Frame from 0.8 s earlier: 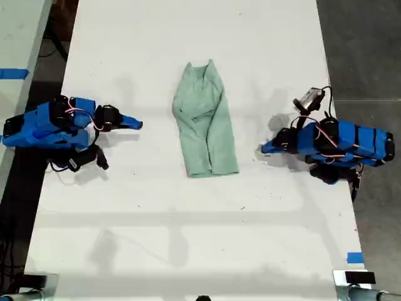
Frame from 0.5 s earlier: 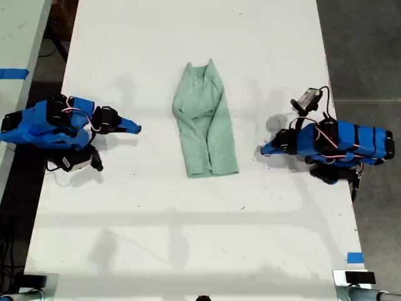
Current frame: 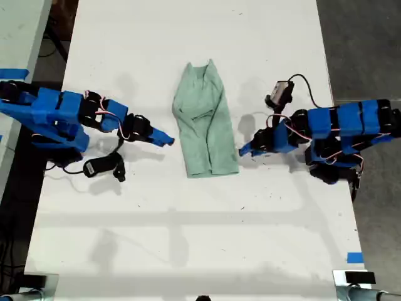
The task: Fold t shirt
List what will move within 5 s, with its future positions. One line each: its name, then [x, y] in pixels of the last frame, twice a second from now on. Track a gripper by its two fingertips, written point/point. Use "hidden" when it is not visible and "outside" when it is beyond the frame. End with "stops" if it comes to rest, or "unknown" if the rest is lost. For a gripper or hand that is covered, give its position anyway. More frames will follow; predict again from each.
mint green t-shirt: [205, 122] [205, 122] [204, 122] [203, 122] [200, 122] [199, 107] [198, 91] [197, 84] stops
robot's left gripper: [163, 141]/[165, 140] [194, 171]/[205, 172] [190, 172]/[197, 172] [190, 173]/[195, 173] [177, 169]/[178, 169] [185, 103]/[185, 102] [193, 59]/[196, 56] [179, 46]/[183, 42] [180, 54]/[186, 50] [152, 103]/[152, 103] [139, 140]/[139, 140]
robot's right gripper: [250, 152]/[257, 154] [241, 157]/[250, 159] [236, 161]/[245, 162] [224, 166]/[225, 166] [216, 169]/[217, 169] [221, 104]/[222, 104] [240, 54]/[250, 61] [251, 51]/[257, 55] [243, 62]/[246, 65] [245, 117]/[245, 117] [260, 152]/[261, 152]

